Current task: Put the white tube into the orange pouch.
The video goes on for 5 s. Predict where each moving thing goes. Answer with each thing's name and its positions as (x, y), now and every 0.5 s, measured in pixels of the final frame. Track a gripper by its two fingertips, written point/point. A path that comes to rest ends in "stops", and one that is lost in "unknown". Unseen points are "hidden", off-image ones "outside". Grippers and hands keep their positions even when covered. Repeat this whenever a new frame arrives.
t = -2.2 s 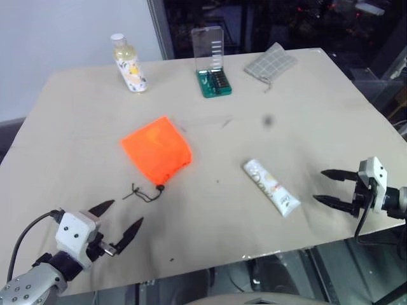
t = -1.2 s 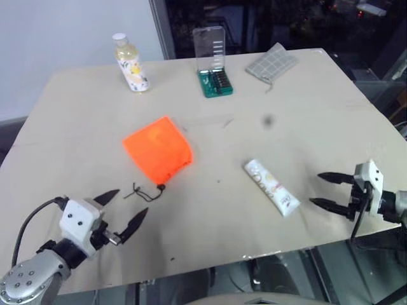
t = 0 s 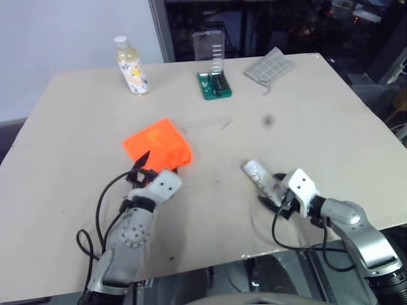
white Dove tube: (272, 187) (272, 187) (270, 187) (268, 184) (267, 180) (267, 180) (257, 179) (233, 176) (214, 169) hidden (220, 152)
orange drawstring pouch: (158, 149) (158, 149) (158, 149) (158, 149) (158, 149) (158, 149) (159, 145) (166, 142) (182, 142) (198, 129) (190, 131)
left gripper: (150, 150)/(176, 168) (148, 152)/(174, 168) (146, 154)/(173, 169) (150, 154)/(177, 168) (155, 155)/(178, 167) (161, 156)/(173, 163) (171, 156)/(175, 157) (192, 149)/(196, 150) (208, 151)/(212, 153) (204, 147)/(208, 149) (206, 135)/(210, 137)
right gripper: (258, 197)/(272, 175) (258, 197)/(273, 175) (260, 194)/(272, 177) (263, 185)/(270, 178) (263, 182)/(270, 175) (263, 182)/(270, 176) (254, 182)/(261, 175) (230, 181)/(237, 171) (208, 169)/(214, 161) (201, 153)/(207, 146) (213, 154)/(219, 148)

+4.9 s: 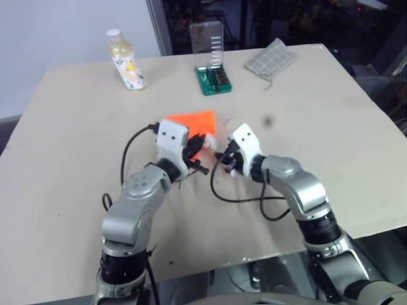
white Dove tube: (220, 154) (217, 146) (217, 144) (228, 146) (232, 151) (226, 162) (220, 149) (214, 143) (213, 154) (211, 152) (213, 150)
orange drawstring pouch: (188, 132) (198, 126) (208, 123) (219, 127) (221, 131) (217, 136) (211, 139) (209, 136) (208, 141) stops
left gripper: (203, 133)/(206, 135) (213, 140)/(216, 142) (213, 136)/(216, 138) (214, 121)/(217, 124) (209, 122)/(211, 124) (209, 124)/(211, 127) (216, 137)/(217, 140) (213, 140)/(215, 142) (206, 126)/(207, 129) (209, 126)/(210, 129) (212, 124)/(213, 127)
right gripper: (214, 154)/(219, 149) (209, 150)/(215, 143) (210, 147)/(216, 140) (221, 148)/(228, 142) (228, 157)/(235, 150) (221, 167)/(229, 160) (212, 152)/(218, 147) (212, 149)/(219, 142) (205, 166)/(221, 155) (202, 177)/(216, 163) (200, 178)/(213, 167)

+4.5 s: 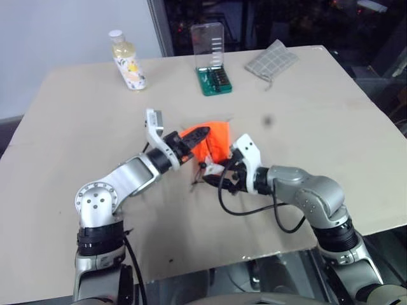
white Dove tube: (211, 152) (213, 150) (214, 147) (216, 144) (220, 139) hidden hidden hidden hidden hidden hidden
orange drawstring pouch: (208, 142) (209, 141) (211, 141) (212, 140) (214, 138) (221, 116) (222, 107) (222, 108) (221, 109) (221, 111) (219, 120)
left gripper: (209, 126)/(210, 129) (212, 124)/(213, 127) (214, 122)/(216, 125) (214, 120)/(215, 123) (211, 118)/(212, 120) (209, 96)/(221, 105) (222, 27)/(233, 33) (226, 30)/(238, 37) (233, 37)/(248, 49) (231, 54)/(236, 59) (211, 96)/(221, 107)
right gripper: (202, 177)/(216, 163) (200, 178)/(213, 167) (198, 179)/(211, 171) (208, 163)/(214, 159) (224, 130)/(226, 126) (229, 52)/(231, 49) (222, 21)/(224, 18) (221, 26)/(223, 22) (218, 29)/(220, 25) (224, 25)/(226, 22) (270, 0)/(280, 0)

